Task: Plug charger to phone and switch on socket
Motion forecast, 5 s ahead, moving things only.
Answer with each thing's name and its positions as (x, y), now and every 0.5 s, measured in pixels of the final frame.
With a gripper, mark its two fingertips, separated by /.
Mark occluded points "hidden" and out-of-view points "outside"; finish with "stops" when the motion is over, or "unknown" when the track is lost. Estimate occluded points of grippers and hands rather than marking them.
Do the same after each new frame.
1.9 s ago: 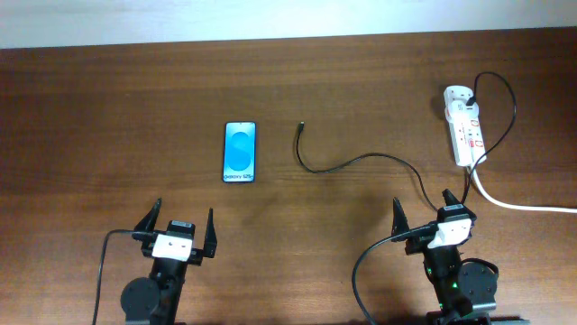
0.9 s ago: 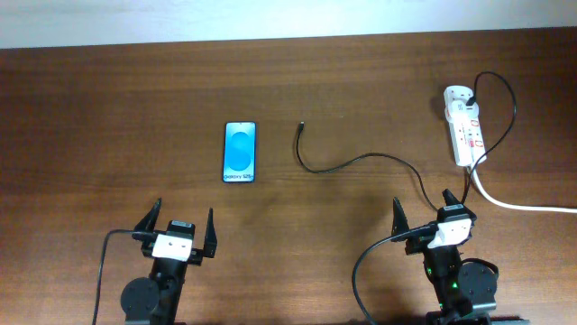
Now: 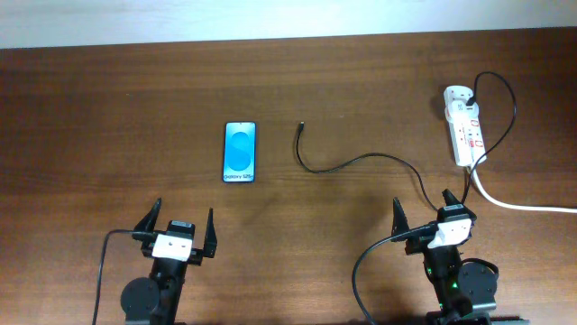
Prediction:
blue-screen smartphone: (239, 152) (239, 152) (239, 152) (239, 152) (239, 152) (239, 152) (239, 152) (239, 152) (238, 152) (238, 153) (248, 130)
robot's left gripper: (160, 202)/(209, 210) (153, 196)/(204, 202) (162, 155)/(208, 156) (205, 132)/(245, 125) (223, 136)/(262, 137) (220, 152)/(258, 151) (220, 155)/(258, 154) (222, 152)/(258, 152) (223, 152)/(258, 152) (225, 154)/(254, 153) (231, 117)/(262, 113)

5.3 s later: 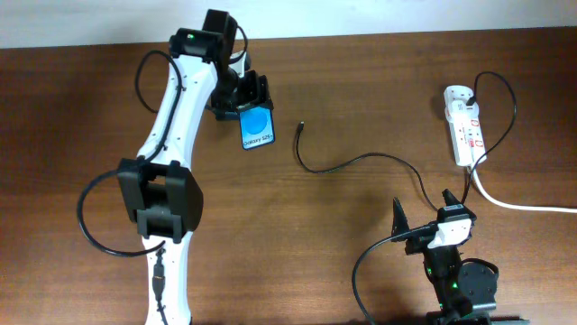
blue-screen smartphone: (254, 116) (267, 112) (288, 116) (292, 107) (292, 107) (289, 120) (285, 133) (288, 141) (296, 143) (300, 144) (302, 146)
robot's left gripper: (241, 116)/(270, 106) (263, 115)/(284, 94) (281, 126)/(293, 92) (288, 118)/(296, 80) (287, 118)/(296, 81) (286, 120)/(295, 83) (254, 145)/(272, 116) (276, 151)/(295, 125) (288, 156)/(308, 130) stops
robot's right gripper: (396, 198)/(443, 191) (396, 198)/(443, 191) (396, 198)/(443, 191) (396, 198)/(443, 191) (408, 189)/(423, 201) (386, 158)/(415, 171) (345, 143)/(368, 151) (298, 147)/(318, 158) (300, 144)/(313, 154) (306, 145)/(307, 146) (307, 146)/(307, 146)

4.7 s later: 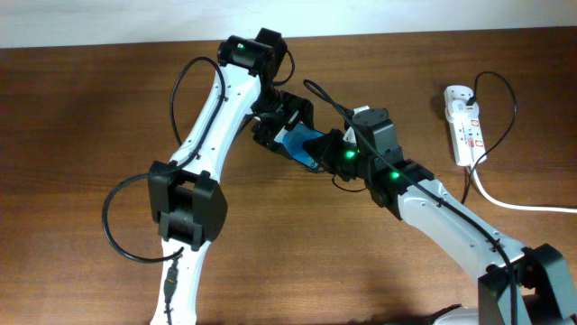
blue-screen smartphone: (301, 144) (302, 146) (324, 128) (361, 89) (338, 73) (314, 58) (314, 52) (314, 46) (314, 43) (282, 45) (253, 46)
robot's left gripper: (291, 156)/(311, 129) (288, 159)/(313, 124) (291, 121)/(317, 88) (314, 81)/(319, 60) (313, 63)/(323, 40) (313, 52)/(320, 21) (315, 40)/(317, 29) (318, 34)/(320, 27) (319, 31)/(319, 31) (309, 27)/(309, 27) (252, 36)/(252, 36)
robot's right gripper: (307, 146)/(307, 146) (308, 148)/(308, 149) (333, 128)/(334, 129) (358, 90)/(359, 90) (336, 73)/(336, 73) (316, 65)/(316, 65) (315, 56)/(315, 56) (315, 53)/(314, 53) (314, 51)/(314, 52) (296, 47)/(297, 78) (278, 132)/(305, 149)

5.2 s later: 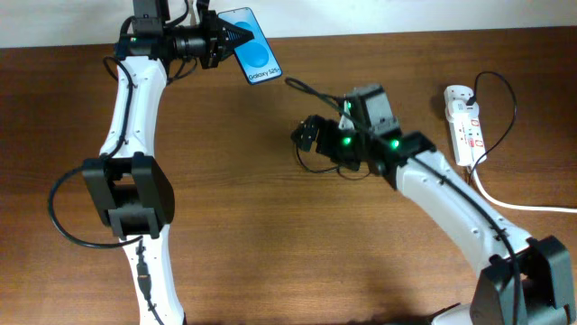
blue-screen smartphone: (250, 46) (230, 49) (227, 52) (229, 54) (230, 54) (262, 61) (276, 65) (281, 67) (283, 67) stops
robot's left gripper: (250, 37)/(250, 36) (234, 41)/(234, 41) (229, 42)/(229, 42) (230, 45)/(230, 45) (232, 45)/(232, 44) (265, 51)/(265, 51) (286, 57)/(286, 56) (286, 56)/(286, 56) (290, 58)/(290, 58) stops
robot's right gripper: (294, 134)/(327, 148) (301, 116)/(324, 121) (292, 132)/(304, 136) (294, 133)/(296, 133) (305, 127)/(305, 127) (298, 148)/(298, 148) (291, 134)/(291, 134) (289, 129)/(289, 129) (288, 126)/(288, 126) (286, 130)/(287, 130) (288, 131)/(288, 131)

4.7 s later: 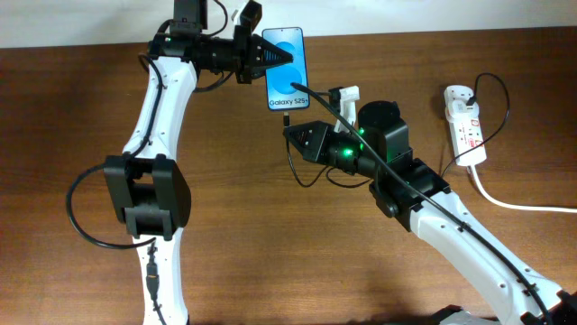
blue-screen smartphone: (286, 69) (286, 69) (286, 69) (286, 69) (286, 69) (287, 70) (289, 70) (286, 70) (268, 103) (269, 139) (268, 147)
black charging cable: (400, 159) (400, 159) (400, 158) (400, 159) (400, 158) (401, 158) (402, 158) (401, 160) (390, 175) (386, 177) (386, 178)
robot's left gripper: (291, 58)/(291, 58) (291, 58)/(291, 58) (291, 58)/(291, 58) (291, 58)/(291, 58) (291, 58)/(291, 58) (294, 59)/(294, 59) (295, 60)/(295, 60) (295, 60)/(295, 60) (271, 95)/(271, 95) (274, 133)/(274, 133) (266, 144)/(280, 137)
robot's right gripper: (287, 131)/(287, 131) (289, 129)/(289, 130) (290, 127)/(290, 127) (290, 129)/(290, 129) (290, 128)/(290, 128) (293, 126)/(293, 126) (295, 124)/(296, 124) (296, 122)/(297, 122) (313, 122)/(329, 129) (326, 142)/(345, 151) (328, 146)/(348, 155)

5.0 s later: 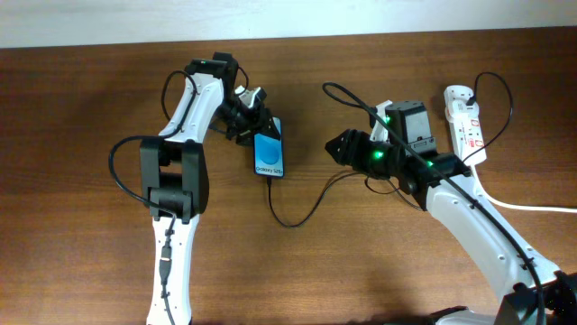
robot's left gripper: (266, 144)/(280, 137) (234, 146)/(259, 140) (183, 93)/(210, 79) (131, 78)/(171, 52) stops
robot's right gripper: (328, 146)/(348, 155) (328, 146)/(348, 155) (389, 136)/(413, 144) (490, 143)/(522, 167) (488, 141)/(523, 165) (564, 92)/outside (500, 108)/(528, 129) (481, 119)/(509, 138) (477, 121)/(504, 141) (474, 121)/(502, 141) (489, 124)/(517, 147)

